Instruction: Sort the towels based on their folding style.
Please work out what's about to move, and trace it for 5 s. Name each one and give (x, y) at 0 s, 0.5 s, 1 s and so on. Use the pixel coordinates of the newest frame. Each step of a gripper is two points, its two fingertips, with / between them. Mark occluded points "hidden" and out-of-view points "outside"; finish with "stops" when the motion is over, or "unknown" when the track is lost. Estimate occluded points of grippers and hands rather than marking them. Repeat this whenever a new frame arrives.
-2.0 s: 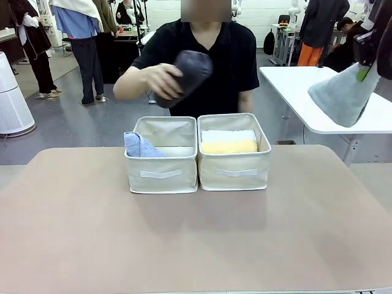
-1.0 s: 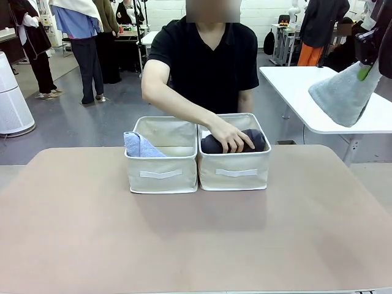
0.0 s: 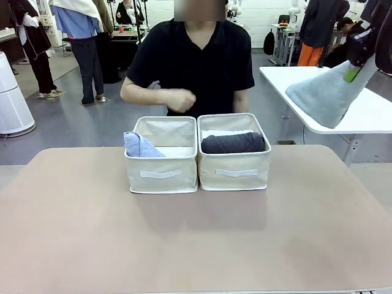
mint green triangular towel: (328, 94) (317, 97) (264, 81) (207, 95) (203, 98) (202, 99) (183, 105) (173, 113) (171, 124) (171, 132) (172, 136)
robot's right gripper: (355, 80)/(348, 80) (344, 82)/(339, 83) (287, 62)/(284, 65) (225, 74)/(224, 78) (219, 78)/(218, 81) (217, 79)/(216, 82) (196, 85)/(195, 88) (188, 94)/(188, 97) (185, 104)/(185, 107) (184, 111)/(184, 114) (184, 117)/(184, 120)

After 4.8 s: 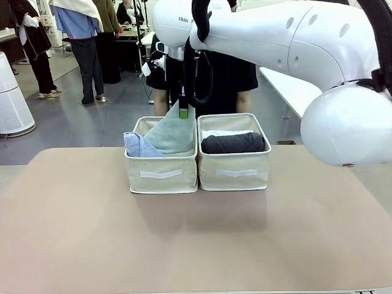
mint green triangular towel: (171, 134) (172, 140) (173, 144) (174, 148) (174, 149) (174, 149) (174, 149) (174, 149) (174, 148) (175, 146) (175, 144)
robot's right gripper: (184, 114)/(184, 117) (184, 122)/(184, 125) (185, 131)/(184, 134) (185, 137)/(184, 140) (184, 141)/(184, 143) (184, 140)/(184, 144) (184, 138)/(184, 145) (185, 135)/(184, 145) (185, 134)/(184, 144) (184, 125)/(184, 135) (183, 118)/(182, 128)

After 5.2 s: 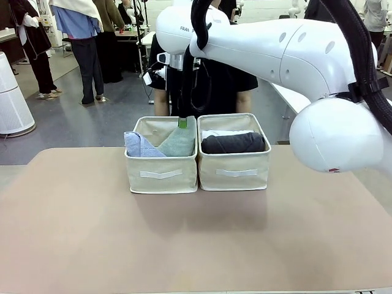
robot's right gripper: (183, 117)/(182, 128) (190, 82)/(185, 92) (226, 53)/(216, 64) (285, 82)/(271, 95) (289, 88)/(276, 101) (292, 85)/(279, 98) (336, 50)/(333, 56) (376, 70)/(390, 83) (384, 65)/outside (383, 69)/outside (383, 69)/outside

